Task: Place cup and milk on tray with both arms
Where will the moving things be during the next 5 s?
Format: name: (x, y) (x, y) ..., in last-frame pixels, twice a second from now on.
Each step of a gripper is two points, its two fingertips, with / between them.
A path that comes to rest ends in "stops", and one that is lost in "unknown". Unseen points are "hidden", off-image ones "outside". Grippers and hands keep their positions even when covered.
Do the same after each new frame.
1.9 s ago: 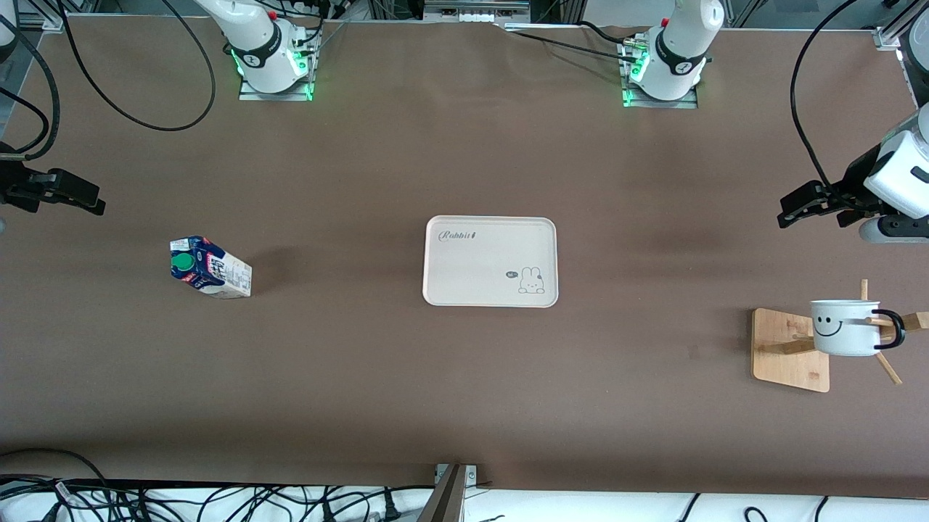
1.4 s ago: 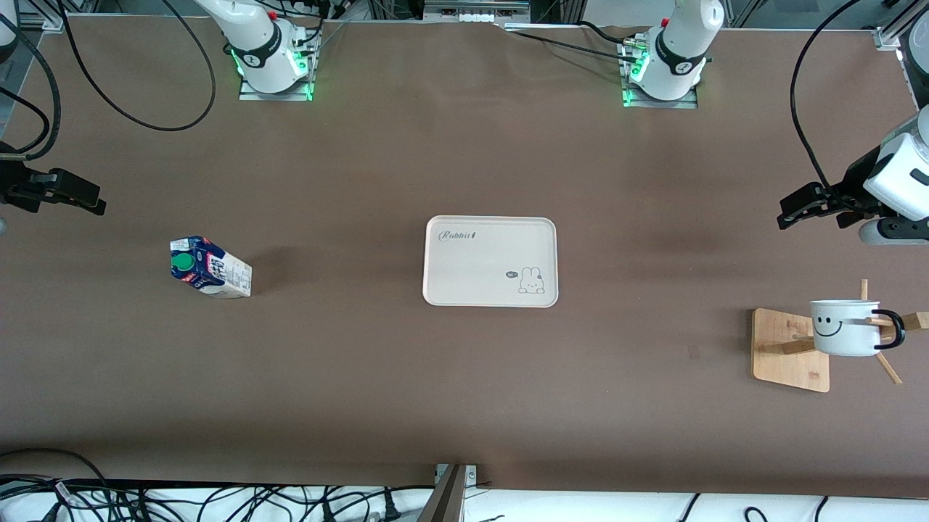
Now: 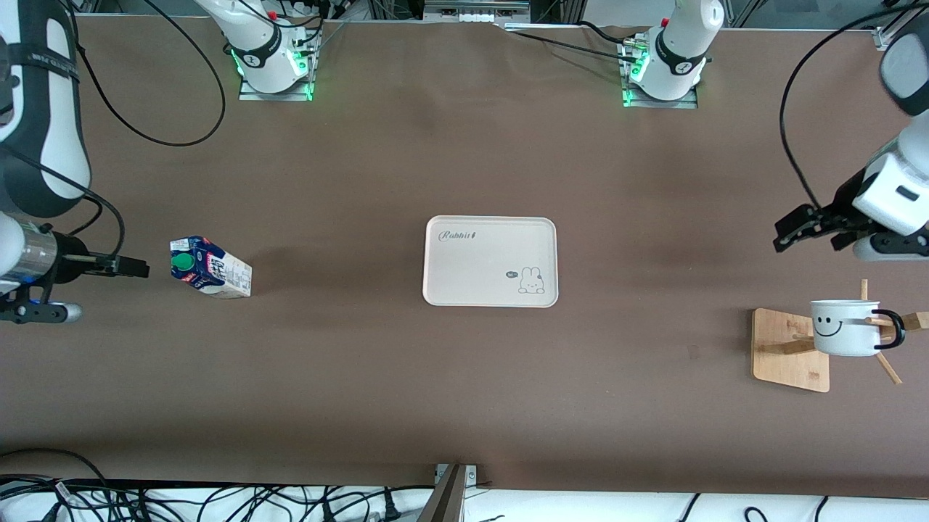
robot's left gripper: (777, 248)/(830, 247) (775, 268)/(828, 267) (768, 263)/(821, 267) (769, 270)/(821, 273) (778, 272)/(829, 271) (781, 284)/(834, 284) (785, 289)/(839, 290) (782, 299)/(836, 301) (778, 308)/(832, 310) (777, 316)/(831, 318) (781, 317)/(833, 319)
robot's right gripper: (96, 268)/(145, 272) (119, 274)/(165, 277) (151, 277)/(195, 278) (159, 275)/(202, 276) (162, 269)/(204, 270) (169, 267)/(211, 269) (168, 261)/(210, 261) (159, 257)/(201, 256) (166, 256)/(207, 254) (169, 259)/(210, 255) (183, 259)/(203, 257)

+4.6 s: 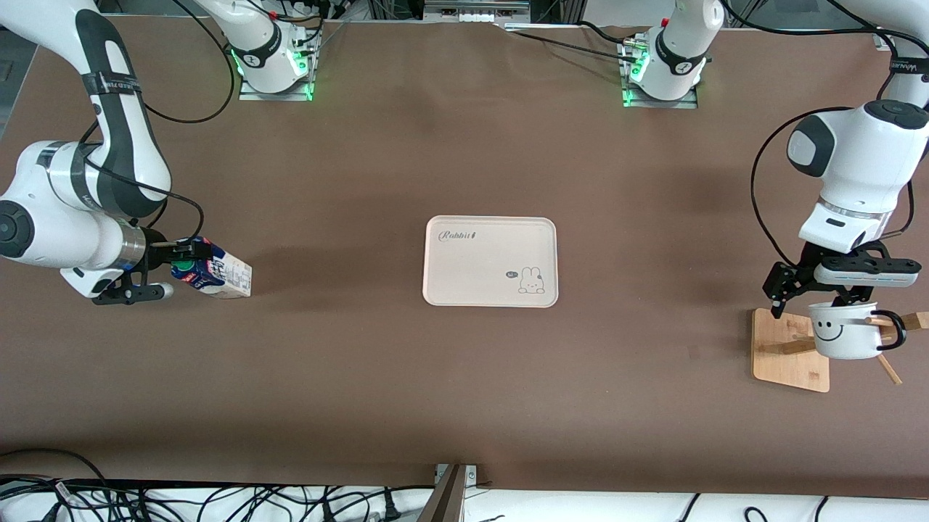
blue and white milk carton: (212, 268) (212, 270) (213, 272) (259, 269) (341, 254) (395, 236) (428, 236) (447, 242) (456, 240) stops
white smiley mug: (849, 331) (850, 331) (850, 332) (854, 334) (857, 337) (850, 338) (797, 336) (721, 315) (684, 270) (670, 256) (667, 254)
robot's left gripper: (777, 317)/(831, 319) (785, 319)/(829, 321) (798, 322)/(822, 323) (809, 324)/(827, 324) (816, 325)/(822, 325) (811, 324)/(817, 324) (764, 319)/(769, 319) (694, 292)/(699, 293) (668, 239)/(673, 241) (657, 223)/(661, 224) (656, 223)/(661, 224)
robot's right gripper: (172, 259)/(209, 255) (183, 259)/(203, 257) (178, 262)/(199, 260) (226, 253)/(248, 253) (319, 233)/(341, 232) (375, 213)/(397, 208) (406, 213)/(427, 209) (422, 226)/(443, 223) (444, 219)/(464, 216) (435, 227)/(458, 225) (431, 230)/(473, 226)

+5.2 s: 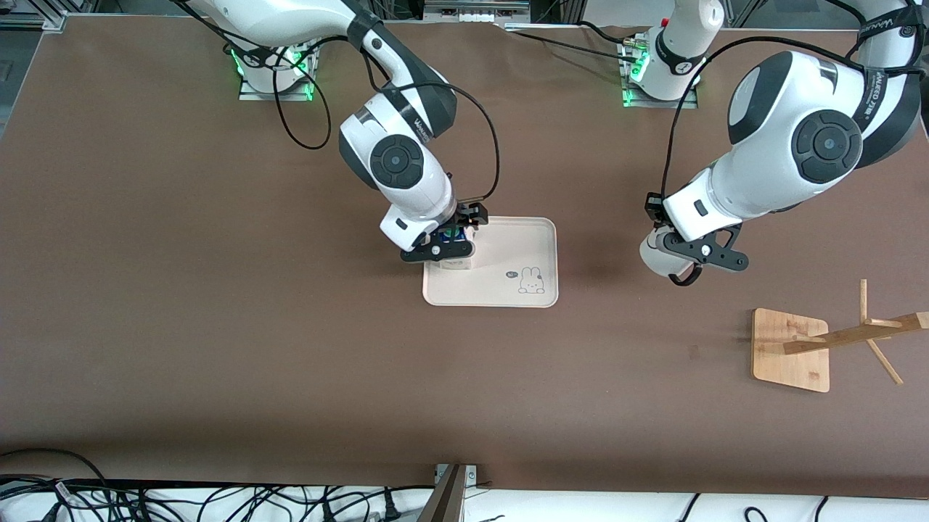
white smiley mug: (666, 254) (652, 251) (591, 252) hidden hidden hidden hidden hidden hidden hidden (540, 244)
robot's left gripper: (656, 223)/(661, 225) (645, 221)/(649, 223) (580, 224)/(584, 226) (547, 233)/(550, 234) (521, 235)/(525, 235) (516, 234)/(519, 234) (513, 232)/(517, 232) (515, 233)/(519, 233) (510, 234)/(528, 235) (508, 245)/(547, 246) (584, 257)/(629, 254)
robot's right gripper: (431, 230)/(473, 226) (395, 199)/(444, 197) (257, 233)/(309, 242) (191, 261)/(240, 274) (167, 278)/(216, 293) (107, 285)/(161, 294) (75, 270)/(134, 281) (97, 248)/(150, 247) (42, 239)/(104, 240) (29, 223)/(93, 225) (23, 220)/(88, 222)

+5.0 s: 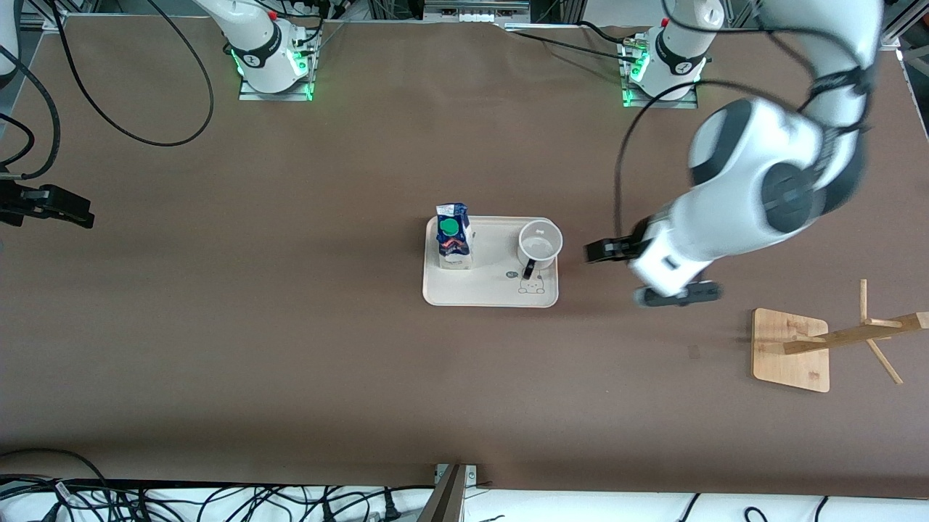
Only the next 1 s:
robot's left gripper: (592, 257)/(637, 253) (728, 212)/(785, 211) (755, 188)/(814, 184)

